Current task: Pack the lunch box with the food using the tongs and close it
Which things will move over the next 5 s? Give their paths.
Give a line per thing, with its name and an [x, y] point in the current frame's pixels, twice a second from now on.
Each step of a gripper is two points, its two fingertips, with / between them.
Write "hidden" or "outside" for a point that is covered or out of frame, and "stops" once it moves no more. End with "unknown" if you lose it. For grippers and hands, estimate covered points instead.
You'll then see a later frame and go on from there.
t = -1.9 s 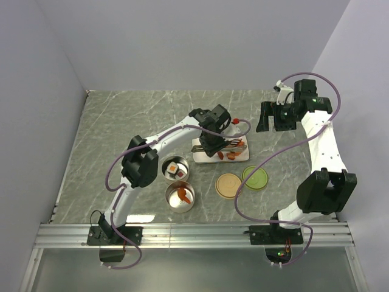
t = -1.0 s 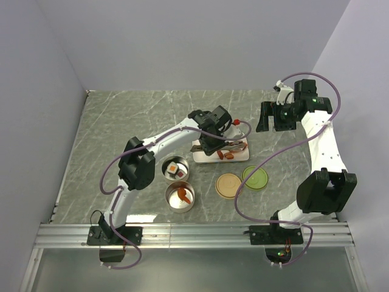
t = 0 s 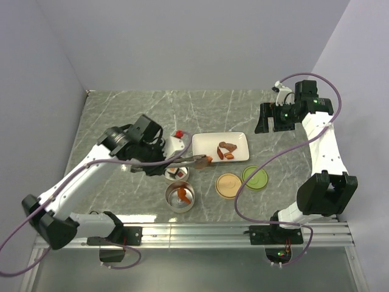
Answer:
metal tongs: [171, 164] [157, 183] [152, 189] [152, 191] [158, 185] [182, 154] [195, 147] [198, 151] [199, 153] [195, 150] [183, 145]
orange fried chicken piece: [205, 161] [192, 183] [186, 191] [182, 194] [176, 199] stops
small red sausage: [220, 154] [220, 154] [220, 154] [220, 154] [220, 154] [220, 154] [220, 154] [220, 153] [220, 151] [215, 145] [209, 139]
robot's left gripper: [161, 168]/[162, 174] [145, 187]/[145, 193] [141, 189]/[142, 195] [140, 191]/[141, 199] [143, 185]/[143, 197] [168, 147]/[172, 158] [185, 150]/[190, 158] [187, 157]/[191, 164] [189, 158]/[193, 164] [184, 155]/[186, 160] [178, 148]/[181, 153]

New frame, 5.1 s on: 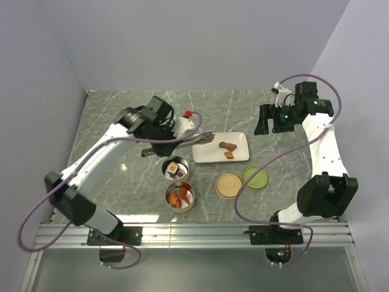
metal tongs: [179, 144] [153, 180] [151, 189] [152, 194] [168, 173] [190, 147] [199, 144] [202, 144] [203, 144] [202, 143] [201, 141]
small red sausage: [207, 137] [184, 175] [181, 190] [180, 204] stops
robot's left gripper: [169, 151]/[171, 155] [142, 183]/[143, 189] [141, 194]/[142, 199] [142, 196]/[143, 205] [152, 170]/[155, 181] [179, 152]/[181, 159] [189, 141]/[192, 149] [191, 144]/[193, 152] [192, 145]/[194, 151] [192, 143]/[193, 149] [189, 143]/[191, 148]

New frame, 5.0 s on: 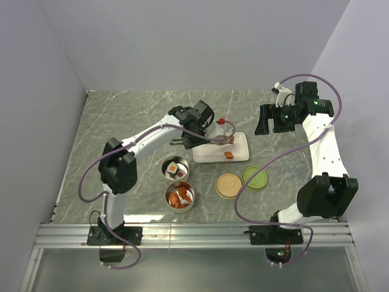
metal tongs: [201, 141] [178, 158] [160, 181] [152, 194] [153, 191] [177, 157] [204, 149] [206, 150] [205, 150] [205, 147] [202, 147]
brown meat piece: [226, 141] [209, 153] [192, 174] [182, 191] [181, 197] stops
small orange striped food slice: [229, 155] [229, 155] [229, 155] [229, 155] [229, 155] [229, 155] [229, 155] [229, 155] [229, 152] [228, 148] [225, 148]
robot's left gripper: [189, 143]/[191, 148] [164, 159]/[166, 165] [144, 178]/[145, 185] [135, 192]/[136, 199] [138, 187]/[138, 199] [167, 155]/[169, 165] [193, 149]/[196, 158] [196, 149]/[198, 158] [195, 150]/[197, 158] [196, 147]/[198, 154] [197, 143]/[199, 150]

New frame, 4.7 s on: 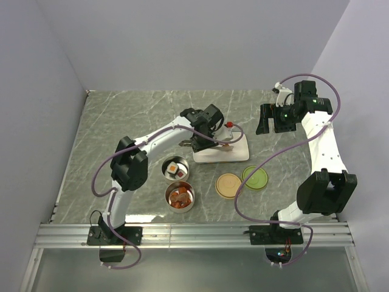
metal tongs: [205, 145] [199, 148] [181, 159] [160, 179] [153, 192] [159, 183] [196, 142] [210, 137] [214, 143] [215, 145] [216, 146]
small orange striped food slice: [227, 147] [223, 149] [210, 157] [191, 176] [184, 191] [188, 198] stops
robot's left gripper: [196, 145]/[198, 152] [196, 144]/[197, 150] [169, 158]/[171, 165] [147, 177]/[148, 184] [140, 187]/[140, 197] [147, 176]/[148, 186] [187, 137]/[189, 146] [200, 133]/[201, 143] [204, 139]/[205, 150] [205, 140]/[205, 154] [205, 138]/[206, 155]

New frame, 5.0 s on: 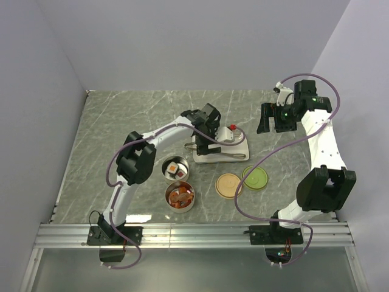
round tan lid: [229, 186] [229, 186] [229, 186] [229, 186] [229, 186] [228, 185] [227, 185] [219, 172] [204, 163] [203, 160] [203, 159]
robot's left gripper: [206, 137]/[206, 155] [200, 114]/[206, 136] [164, 135]/[173, 155] [152, 153]/[162, 168] [153, 153]/[163, 168] [153, 153]/[163, 168] [155, 154]/[164, 168] [156, 144]/[166, 161] [168, 133]/[172, 158] [190, 142]/[189, 155] [194, 148]/[193, 153]
robot's right gripper: [258, 132]/[276, 131] [260, 138]/[279, 134] [249, 169]/[262, 160] [238, 171]/[242, 166] [234, 175]/[238, 171] [233, 177]/[237, 173] [234, 176]/[235, 176] [232, 168]/[232, 168] [208, 153]/[208, 153] [202, 152]/[202, 152] [202, 153]/[202, 153]

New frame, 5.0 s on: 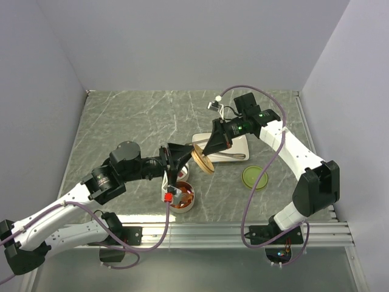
round tan lid: [202, 159] [205, 163] [205, 163] [185, 149] [175, 154] [174, 162] [175, 164] [175, 166] stops
robot's left gripper: [194, 148]/[193, 154] [196, 153]/[196, 153] [195, 152]/[195, 152] [173, 133]/[173, 133] [160, 157]/[160, 157] [162, 160]/[162, 160] [163, 162]/[163, 162] [163, 164]/[163, 164] [163, 166]/[165, 166] [158, 160]/[167, 160] [170, 148]/[176, 155]
robot's right gripper: [202, 153]/[202, 153] [202, 154]/[202, 153] [214, 136]/[220, 134] [234, 130]/[245, 129] [237, 131]/[249, 129] [237, 132]/[249, 131] stops

